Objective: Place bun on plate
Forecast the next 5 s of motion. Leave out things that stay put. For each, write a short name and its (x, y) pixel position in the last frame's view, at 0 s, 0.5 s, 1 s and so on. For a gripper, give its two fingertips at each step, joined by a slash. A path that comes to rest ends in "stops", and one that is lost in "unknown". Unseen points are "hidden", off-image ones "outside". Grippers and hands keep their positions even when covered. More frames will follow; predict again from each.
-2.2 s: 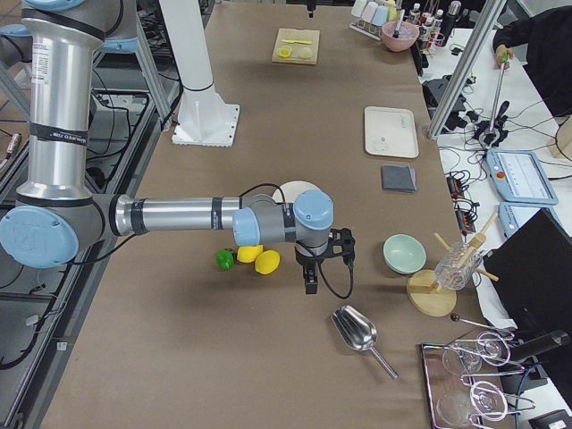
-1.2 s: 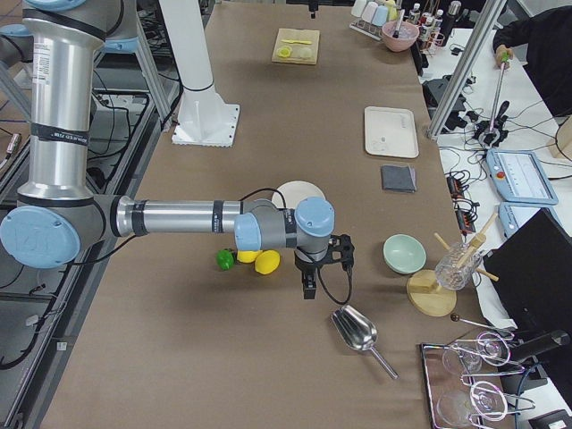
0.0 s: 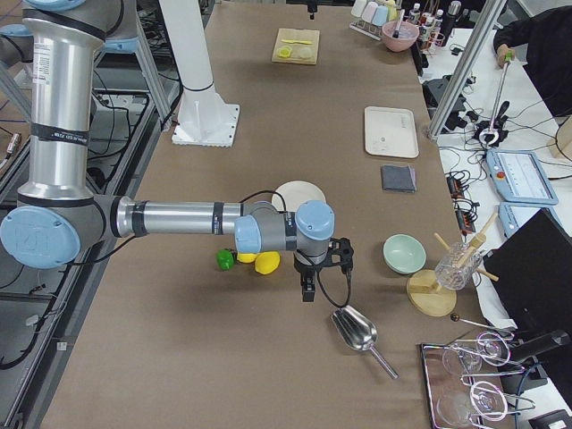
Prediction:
round cream plate: (299, 200) (299, 200) (299, 200) (299, 200) (299, 200) (299, 200) (300, 198) (304, 194) (308, 189) (310, 174) (308, 140)
robot's left gripper: (315, 12)/(311, 19) (315, 14)/(311, 20) (315, 15)/(312, 20) (318, 14)/(315, 19) (317, 18)/(316, 24) (318, 20)/(317, 26) (317, 24)/(317, 30) (316, 28)/(316, 34) (313, 33)/(313, 40) (306, 42)/(306, 49) (303, 47)/(303, 53)
robot's right gripper: (305, 266)/(306, 296) (303, 267)/(304, 297) (305, 269)/(308, 298) (304, 262)/(307, 292) (304, 252)/(307, 281) (303, 232)/(303, 256) (303, 221)/(303, 240) (303, 217)/(303, 230) (304, 217)/(304, 218) (314, 186)/(314, 187) (306, 156)/(305, 157)

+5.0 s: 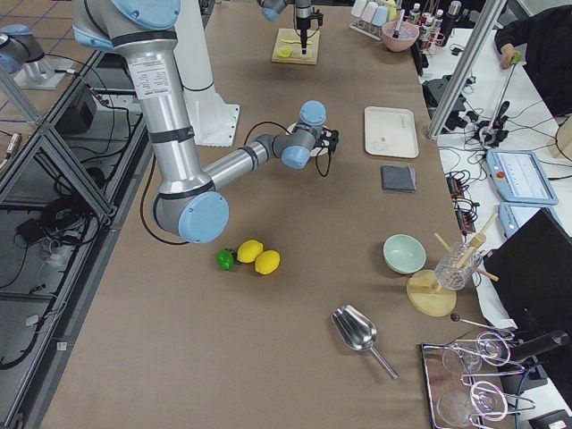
round cream plate: (308, 140) (303, 134) (298, 127) stops
pale bun: (306, 53) (307, 55) (308, 57) (307, 65) (305, 79) (303, 93) (298, 108) (292, 124) stops
robot's left gripper: (303, 47)/(303, 53) (304, 52)/(304, 56) (306, 55)/(306, 57) (310, 59)/(310, 61) (313, 69)/(313, 71) (307, 90)/(308, 92) (295, 115)/(296, 117) (290, 123)/(291, 126) (289, 118)/(291, 127) (305, 91)/(306, 101) (328, 45)/(324, 54)
robot's right gripper: (306, 156)/(305, 157) (294, 144)/(294, 145) (289, 135)/(288, 136) (291, 129)/(288, 138) (306, 130)/(301, 149) (319, 160)/(316, 181) (317, 193)/(316, 216) (313, 204)/(313, 228) (311, 207)/(311, 232) (313, 209)/(313, 234) (317, 234)/(319, 260)

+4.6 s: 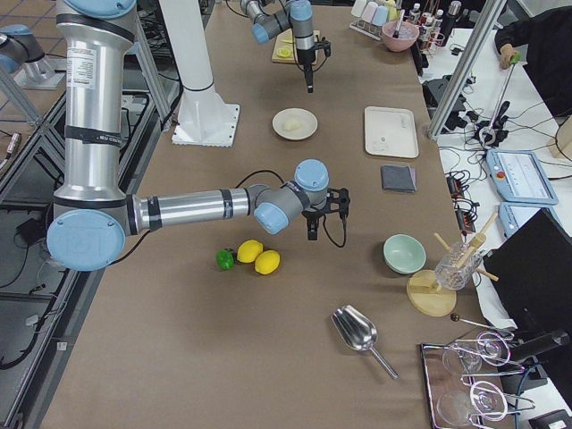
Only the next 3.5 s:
robot's left gripper: (309, 84)/(310, 93) (329, 37)/(325, 46) (324, 8)/(318, 16) (320, 1)/(314, 8) outside/(314, 4) stops
robot's right gripper: (314, 211)/(313, 235) (318, 241)/(320, 268) (317, 265)/(322, 294) (314, 270)/(317, 300) stops

